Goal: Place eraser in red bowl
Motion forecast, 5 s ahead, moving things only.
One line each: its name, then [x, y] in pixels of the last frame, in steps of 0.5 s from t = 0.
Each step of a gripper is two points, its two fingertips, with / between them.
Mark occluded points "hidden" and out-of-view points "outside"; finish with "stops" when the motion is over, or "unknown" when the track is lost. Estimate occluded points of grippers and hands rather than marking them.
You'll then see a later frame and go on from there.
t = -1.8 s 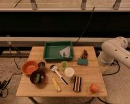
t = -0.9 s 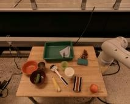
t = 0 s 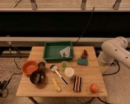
striped felt eraser: [78, 84] [78, 84] [78, 84] [78, 84] [78, 84] [78, 84] [78, 84] [78, 84] [78, 84] [78, 84] [79, 80]
robot's right gripper: [100, 74]/[96, 62] [100, 74]/[96, 62] [99, 74]/[94, 62] [87, 77]/[76, 68] [84, 82]/[72, 76] [82, 87]/[71, 81] [82, 87]/[70, 82] [83, 87]/[72, 82] [84, 87]/[72, 83] [80, 86]/[76, 84] [79, 82]/[79, 82]

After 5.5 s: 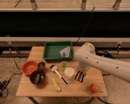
striped felt eraser: [81, 74] [72, 70] [58, 70] [48, 70] [39, 70] [32, 68] [31, 67] [30, 64] [29, 63] stops
robot's right gripper: [81, 74]/[80, 74] [72, 70]/[71, 70] [59, 70]/[58, 70] [49, 70]/[48, 70] [39, 69]/[38, 69] [34, 69]/[33, 68] [32, 68]/[32, 68] [32, 64]/[31, 64] [31, 64]/[30, 63] [31, 65]/[27, 62] [34, 67]/[24, 59]

